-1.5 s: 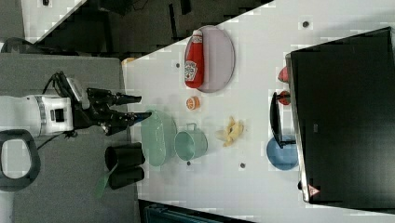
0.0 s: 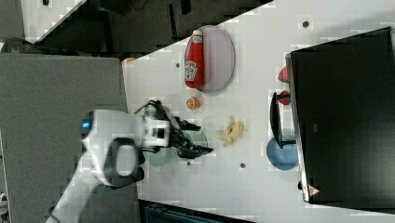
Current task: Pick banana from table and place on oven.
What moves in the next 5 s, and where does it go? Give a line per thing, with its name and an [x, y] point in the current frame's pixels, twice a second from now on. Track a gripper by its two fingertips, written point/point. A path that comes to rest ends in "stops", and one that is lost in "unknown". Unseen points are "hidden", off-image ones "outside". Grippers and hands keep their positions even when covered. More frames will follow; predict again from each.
yellow plush peeled banana: [231, 131] [231, 131] [231, 131] [231, 129] [218, 126] [180, 120] [179, 111] [213, 107] [304, 124] [332, 132] [331, 133]
black two-finger robot gripper: [201, 128]/[214, 150] [214, 128]/[225, 148] [226, 127]/[237, 146] [228, 128]/[237, 140] [215, 127]/[224, 133] [177, 122]/[188, 128] [174, 114]/[187, 121] [207, 111]/[220, 121] [295, 126]/[308, 142] [305, 115]/[325, 142] [243, 107]/[264, 136]

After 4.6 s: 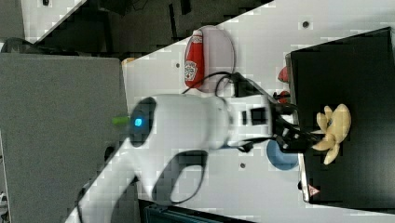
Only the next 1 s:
black two-finger robot gripper: [298, 108]/[321, 139] [222, 107]/[241, 135] [145, 105]/[162, 131]

